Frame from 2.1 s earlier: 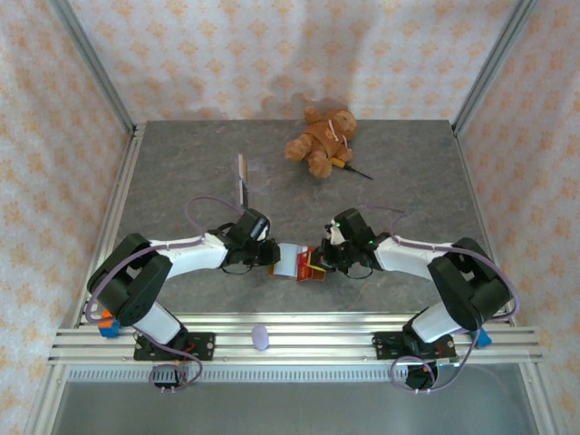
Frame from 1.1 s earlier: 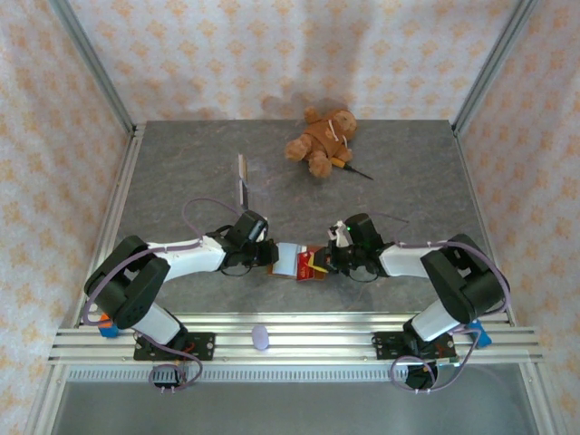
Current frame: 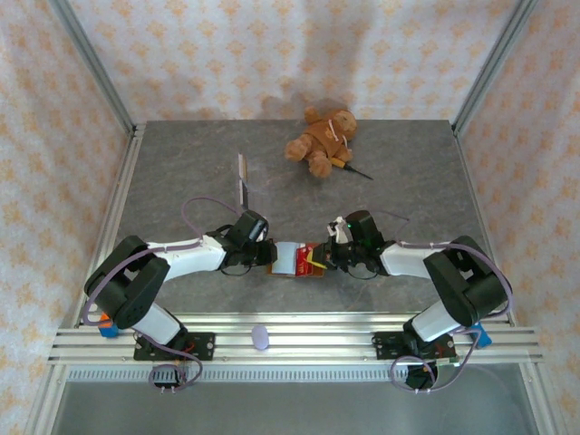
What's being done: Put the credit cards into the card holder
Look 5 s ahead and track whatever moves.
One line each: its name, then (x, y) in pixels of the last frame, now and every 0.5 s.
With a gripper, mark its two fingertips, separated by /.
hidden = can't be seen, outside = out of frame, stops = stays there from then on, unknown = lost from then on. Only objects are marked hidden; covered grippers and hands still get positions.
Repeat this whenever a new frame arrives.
red credit card: (304, 261) (303, 259) (301, 258) (298, 256) (294, 255) stops
robot's left gripper: (271, 255)/(274, 255) (270, 256)/(273, 255) (270, 256)/(273, 255) (269, 256)/(272, 255) (269, 255)/(272, 255) (268, 255)/(271, 255) (256, 260)/(259, 260) (257, 259)/(261, 259) (265, 254)/(269, 253) stops
robot's right gripper: (309, 259)/(309, 259) (306, 259)/(306, 259) (305, 257)/(305, 257) (303, 254)/(303, 254) (301, 252)/(301, 252) (299, 255)/(299, 255) (297, 256)/(300, 257) (301, 257)/(301, 257) stops

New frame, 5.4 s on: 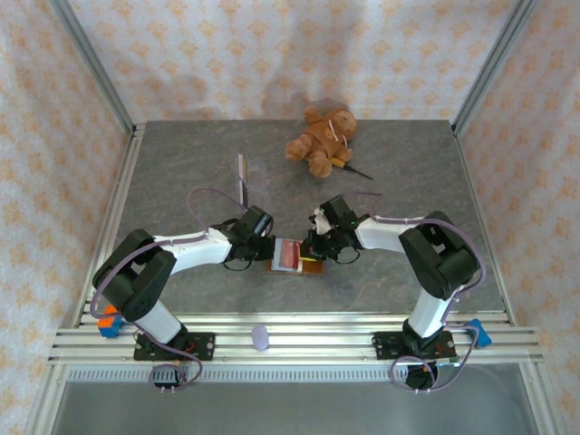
robot's right gripper: (300, 256)/(300, 256) (294, 252)/(300, 254) (294, 254)/(294, 254) (293, 253)/(296, 254) (291, 252)/(302, 253) (288, 255)/(291, 255) (287, 257)/(290, 257) stops

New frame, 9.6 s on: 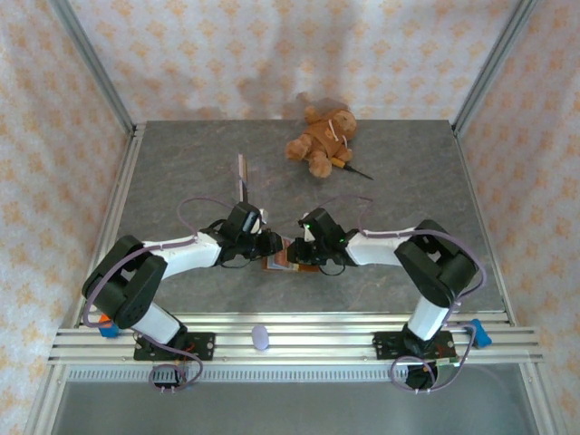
red credit card: (284, 253) (291, 254) hidden hidden hidden hidden hidden hidden hidden (306, 250) (304, 248)
robot's left gripper: (278, 248)/(282, 246) (282, 247)/(284, 246) (290, 247)/(293, 246) (305, 248)/(311, 245) (303, 247)/(309, 245) (303, 246)/(308, 245) (301, 246)/(307, 244) (295, 243)/(302, 241) (291, 243)/(298, 242) (287, 244)/(294, 243) (283, 245)/(290, 243)
robot's right gripper: (288, 257)/(292, 257) (294, 258)/(301, 259) (317, 248)/(326, 250) (323, 254)/(332, 256) (316, 255)/(327, 257) (306, 261)/(317, 262) (305, 261)/(313, 261) (308, 258)/(312, 258) (308, 257)/(312, 257) (307, 257)/(314, 257) (308, 255)/(317, 255)

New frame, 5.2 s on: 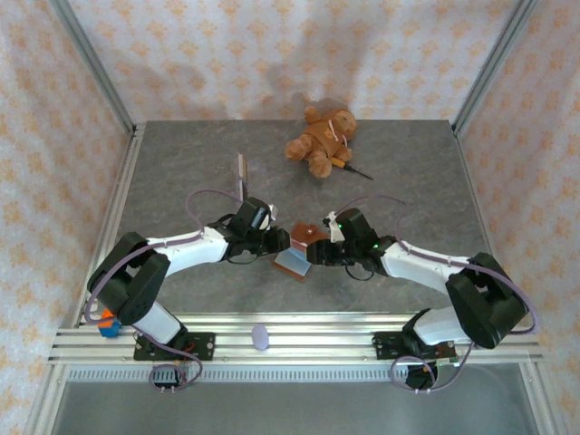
red credit card: (303, 247) (299, 249) (298, 249) (295, 249) (291, 249) (285, 249) stops
brown card holder with clear sleeves: (301, 252) (300, 251) (297, 251) (295, 251) (293, 251) (290, 251) (289, 251) (286, 251) stops
robot's left gripper: (283, 244)/(289, 243) (282, 242)/(286, 241) (283, 243)/(287, 242) (285, 238)/(290, 237) (279, 244)/(283, 242) (276, 246)/(278, 245) (275, 245)/(275, 245) stops
robot's right gripper: (307, 255)/(318, 255) (302, 243)/(314, 241) (299, 257)/(313, 255) (294, 257)/(308, 256) (292, 257)/(303, 257) (290, 257)/(300, 257) (289, 257)/(299, 257) (285, 258)/(298, 258) stops

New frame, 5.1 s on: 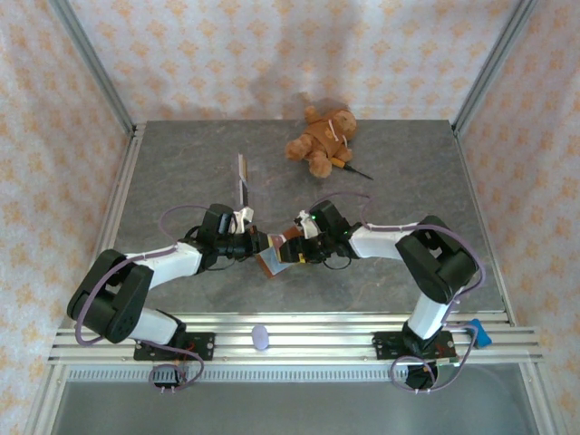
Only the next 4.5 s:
red credit card: (281, 249) (283, 248) (285, 247) (287, 246) (287, 246) (288, 246) (288, 246) (288, 246) hidden (300, 237)
robot's left gripper: (272, 244)/(272, 244) (272, 244)/(272, 244) (269, 245)/(269, 245) (267, 242)/(271, 240) (264, 236)/(267, 234) (271, 232)/(272, 231) (270, 236)/(274, 231) (272, 238)/(277, 233) (279, 236)/(285, 231) (280, 241)/(286, 237)

